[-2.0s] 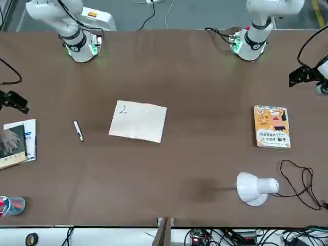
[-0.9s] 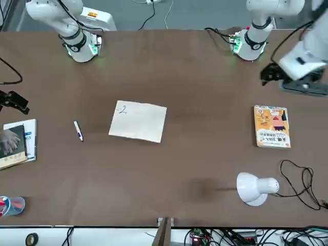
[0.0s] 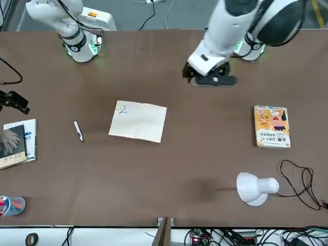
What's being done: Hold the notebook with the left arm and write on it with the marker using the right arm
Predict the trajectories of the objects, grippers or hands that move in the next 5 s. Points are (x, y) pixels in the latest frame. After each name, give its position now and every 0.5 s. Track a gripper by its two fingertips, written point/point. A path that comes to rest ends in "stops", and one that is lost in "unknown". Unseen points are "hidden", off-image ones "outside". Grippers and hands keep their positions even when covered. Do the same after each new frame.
right gripper: (188, 82)/(191, 82) (169, 85)/(172, 85) (163, 94)/(166, 94) (162, 101)/(165, 101) (160, 107)/(163, 107) (158, 112)/(161, 112) (154, 116)/(157, 116) (150, 115)/(153, 115) (150, 116)/(153, 116) (150, 120)/(153, 120) (152, 123)/(155, 123)

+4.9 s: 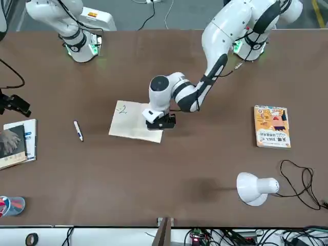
left gripper: (29, 116)/(31, 112) (28, 116)/(30, 112) (28, 117)/(30, 113) (28, 117)/(30, 113) (28, 117)/(30, 113) (28, 117)/(30, 113) (28, 117)/(30, 113) (29, 117)/(31, 113) (35, 121)/(37, 117) (46, 128)/(47, 124) (58, 130)/(59, 125)
right gripper: (152, 122)/(155, 122) (153, 125)/(156, 125) (153, 127)/(156, 127) stops

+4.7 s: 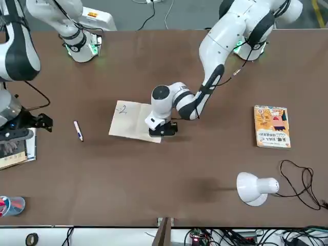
left gripper: (50, 131)/(52, 127) (63, 128)/(65, 124) (75, 126)/(77, 121) (78, 123)/(81, 120) (78, 122)/(83, 120) (75, 127)/(80, 125) (75, 126)/(82, 124) stops

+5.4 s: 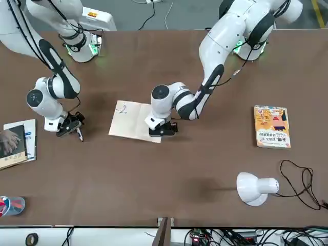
white and blue marker: (78, 131) (77, 132) (76, 132) (80, 130) (89, 125) (99, 121) (108, 114) (110, 111) (109, 111) (111, 111) (114, 110)
left gripper: (75, 127)/(84, 124) (74, 126)/(79, 124) (73, 127)/(78, 126) (78, 127)/(82, 125) (89, 123)/(91, 121) (100, 119)/(100, 117) (109, 113)/(109, 111) (110, 111)/(110, 109) (109, 111)/(110, 109) (111, 111)/(112, 109) (115, 110)/(115, 108)

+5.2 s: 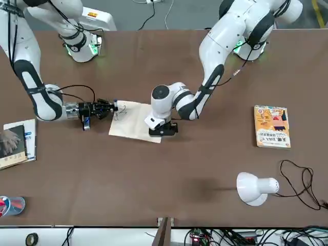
white and blue marker: (116, 110) (117, 107) (118, 107) (117, 108) (118, 108) (118, 108) (118, 108) (118, 108) (119, 107) (120, 106) (121, 105)
left gripper: (117, 110)/(117, 108) (118, 107)/(118, 105) (118, 107)/(118, 105) (118, 108)/(118, 106) (118, 108)/(118, 106) (119, 108)/(119, 106) (119, 108)/(119, 106) (119, 108)/(119, 106) (120, 107)/(120, 105) (121, 106)/(121, 104) (122, 106)/(122, 104)

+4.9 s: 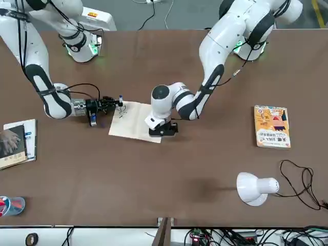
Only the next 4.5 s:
white and blue marker: (121, 105) (121, 105) (121, 106) (121, 107) (121, 109) (120, 111) stops
left gripper: (122, 106)/(122, 104) (122, 106)/(122, 104) (122, 106)/(122, 104) (122, 107)/(122, 105) (121, 109)/(121, 107) (120, 112)/(120, 110) stops

